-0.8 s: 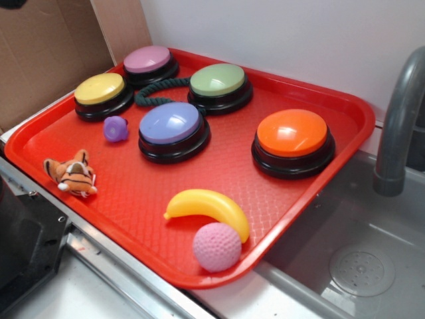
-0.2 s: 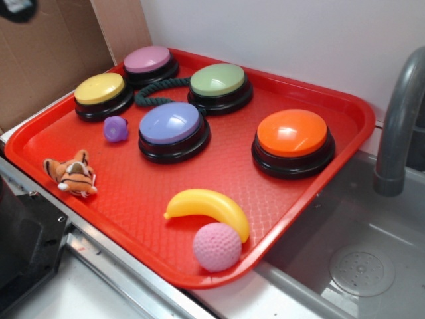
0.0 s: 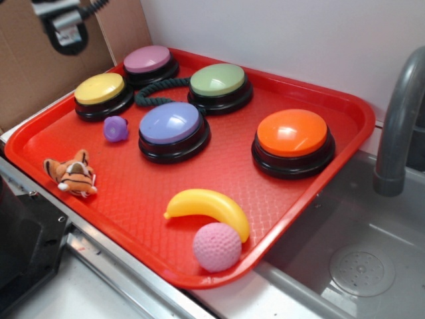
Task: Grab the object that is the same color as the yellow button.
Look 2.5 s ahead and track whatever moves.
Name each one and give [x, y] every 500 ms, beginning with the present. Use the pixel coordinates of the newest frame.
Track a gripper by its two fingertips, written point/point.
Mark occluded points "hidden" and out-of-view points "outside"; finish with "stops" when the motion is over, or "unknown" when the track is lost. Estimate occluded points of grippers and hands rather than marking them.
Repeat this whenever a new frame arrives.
yellow toy banana: [211, 209] [211, 209] [211, 209] [208, 203] [195, 175] [181, 147]
robot's right gripper: [58, 15]/[73, 38] [148, 80]/[130, 118] [202, 141]/[175, 182] [235, 181]/[207, 223] [232, 196]/[213, 228] [204, 159]/[195, 184]

